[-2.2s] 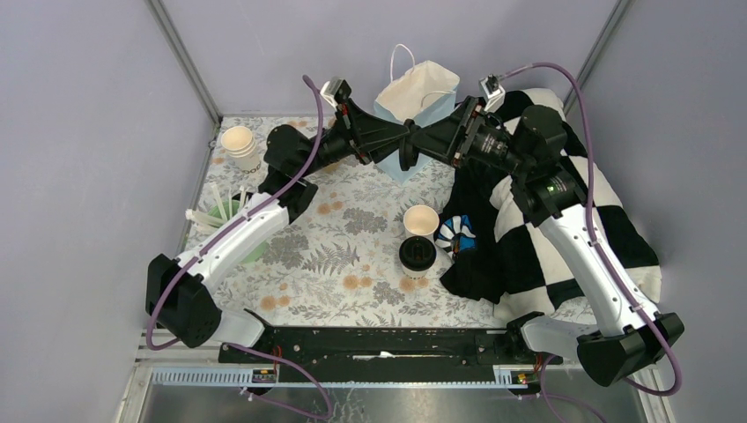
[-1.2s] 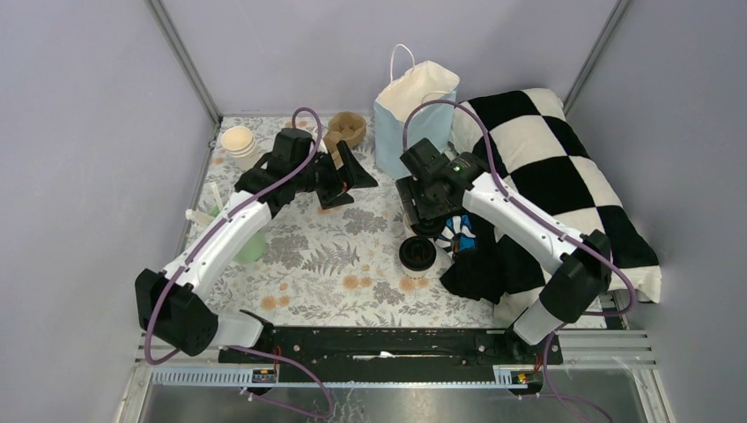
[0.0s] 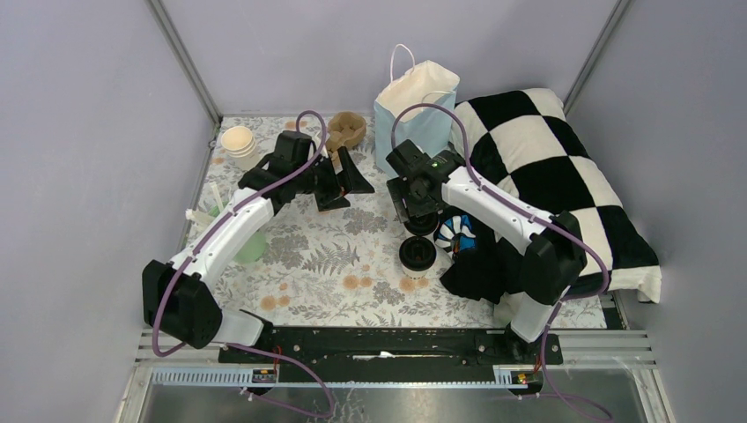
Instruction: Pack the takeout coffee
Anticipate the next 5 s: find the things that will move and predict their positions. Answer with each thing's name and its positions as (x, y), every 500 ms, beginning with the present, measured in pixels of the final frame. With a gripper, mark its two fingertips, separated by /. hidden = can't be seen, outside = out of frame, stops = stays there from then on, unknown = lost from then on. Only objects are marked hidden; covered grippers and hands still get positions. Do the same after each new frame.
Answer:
robot's left gripper: (351, 202)/(373, 189) (351, 203)/(373, 190) (352, 205)/(374, 191) (353, 206)/(375, 192) (364, 211)/(386, 198) (388, 213)/(401, 204) (396, 220)/(404, 214) (398, 222)/(405, 216) stops
robot's right gripper: (407, 219)/(434, 210) (406, 220)/(433, 210) (407, 220)/(435, 211) (408, 220)/(436, 210) (411, 213)/(444, 205) (440, 213)/(459, 217) (438, 219)/(446, 223) (437, 219)/(444, 222) (437, 222)/(442, 226) stops

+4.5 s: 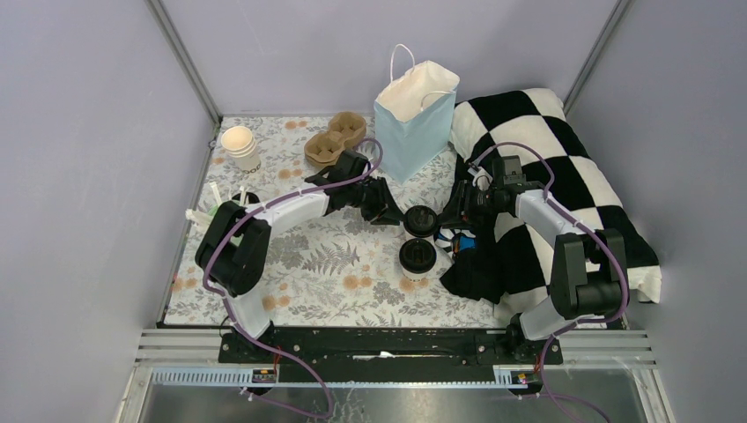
robot's right gripper: (436, 222)/(442, 226) (435, 224)/(440, 229) (434, 222)/(441, 228) (436, 215)/(448, 224) (421, 214)/(438, 226) (418, 229)/(431, 241) (422, 233)/(431, 247) (422, 226)/(432, 242) (422, 228)/(430, 243) (424, 227)/(434, 244) (427, 208)/(437, 227)

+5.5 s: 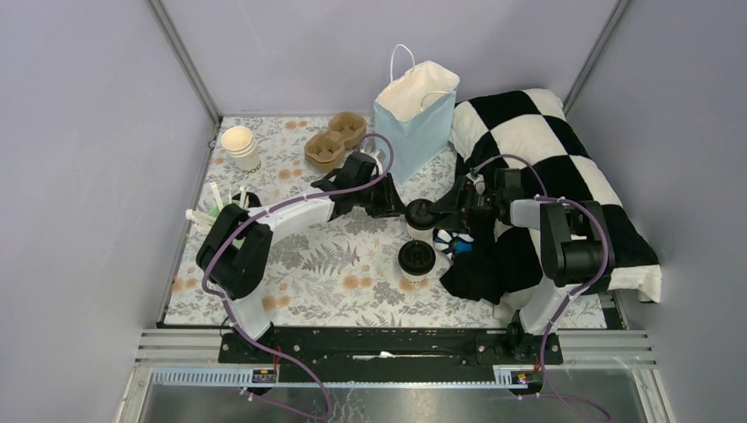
robot's left gripper: (400, 217)/(406, 215) (399, 216)/(409, 213) (393, 218)/(410, 214) (387, 205)/(413, 198) (375, 199)/(400, 190) (377, 229)/(390, 223) (393, 232)/(407, 227) (350, 215)/(378, 207) (323, 187)/(356, 178) (308, 169)/(337, 165) (300, 160)/(314, 149)
robot's right gripper: (428, 213)/(436, 229) (430, 210)/(444, 228) (432, 203)/(449, 220) (433, 208)/(452, 223) (429, 211)/(449, 224) (431, 209)/(451, 221) (432, 210)/(452, 221) (433, 212)/(456, 222) (432, 148)/(457, 160) (432, 125)/(457, 141) (443, 156)/(472, 165)

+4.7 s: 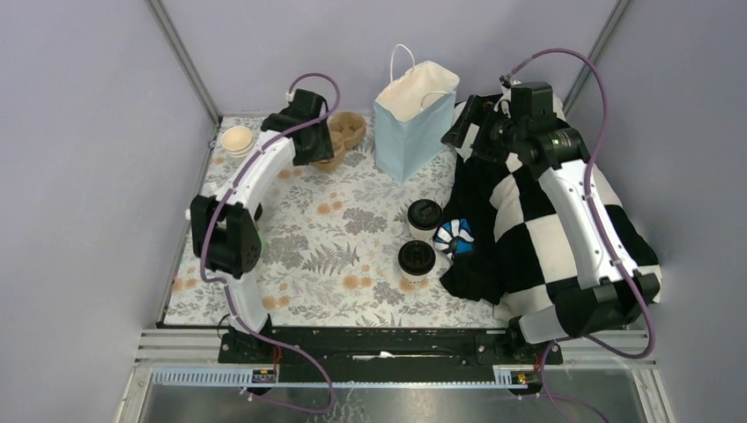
brown pulp cup carrier: (335, 138) (336, 138) (337, 138) (339, 137) (340, 137) (340, 137) (336, 132) (322, 120) (300, 103) (314, 138) (315, 147)
robot's left gripper: (308, 162)/(326, 158) (307, 156)/(316, 146) (310, 157)/(316, 149) (313, 154)/(315, 152) (315, 153)/(315, 153) (316, 152)/(316, 152) (312, 139)/(312, 139) (305, 118)/(305, 118) (279, 104)/(279, 104) (284, 136)/(284, 136) (294, 145)/(294, 145)
robot's right gripper: (443, 140)/(472, 151) (437, 162)/(466, 169) (435, 163)/(465, 169) (435, 163)/(465, 169) (434, 164)/(463, 169) (433, 165)/(463, 169) (433, 164)/(463, 169) (433, 165)/(462, 169) (402, 141)/(432, 138) (327, 135)/(352, 135) (313, 152)/(335, 151)

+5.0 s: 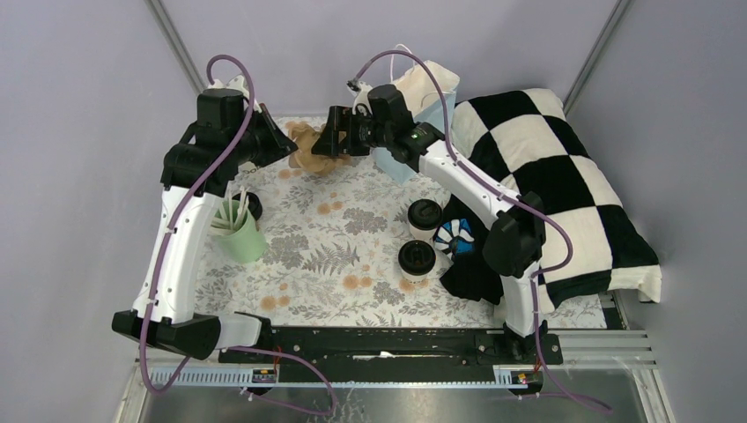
brown pulp cup carrier: (315, 147) (322, 153) (329, 159) (353, 163) (455, 158) (486, 167) (480, 174) (448, 175) (396, 173) (369, 187) (363, 199)
light blue paper bag: (414, 120) (414, 120) (414, 120) (414, 120) (414, 120) (414, 120) (406, 121) (384, 124) (342, 169) (333, 199) (336, 200)
robot's left gripper: (295, 145)/(295, 145) (299, 147)/(299, 147) (298, 151)/(303, 149) (284, 137)/(315, 125) (357, 94)/(384, 88) (382, 75)/(402, 72) (395, 61)/(396, 61) (364, 73)/(364, 73) (343, 117)/(343, 117) (342, 154)/(342, 154) (342, 162)/(342, 162)
robot's right gripper: (312, 151)/(334, 151) (313, 149)/(327, 149) (317, 158)/(327, 159) (347, 175)/(357, 173) (466, 150)/(484, 145) (487, 164)/(506, 160) (494, 169)/(513, 165) (449, 168)/(466, 160) (395, 151)/(408, 141) (359, 197)/(363, 191) (360, 196)/(362, 190)

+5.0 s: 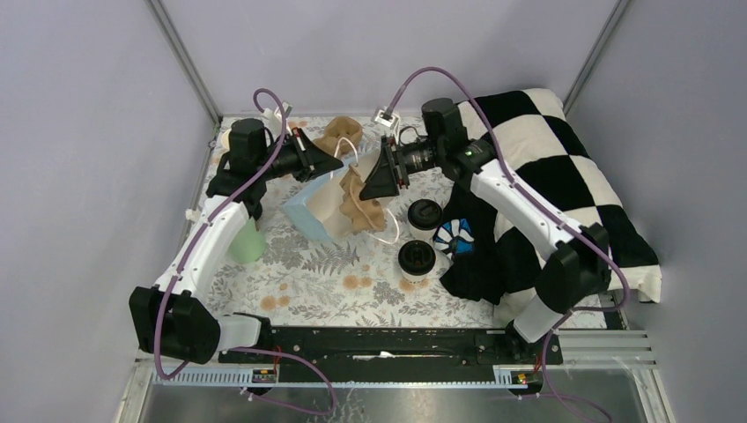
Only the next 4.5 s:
brown pulp cup carrier: (363, 200) (364, 202) (353, 200) (346, 202) (336, 202) (337, 208) stops
robot's right gripper: (360, 197)/(361, 190) (361, 199)/(365, 191) (353, 190)/(361, 182) (350, 191)/(361, 182) (349, 197)/(362, 184) (343, 195)/(358, 180) (348, 188)/(377, 175) (349, 193)/(369, 194) (346, 188)/(367, 191) (345, 199)/(361, 207)

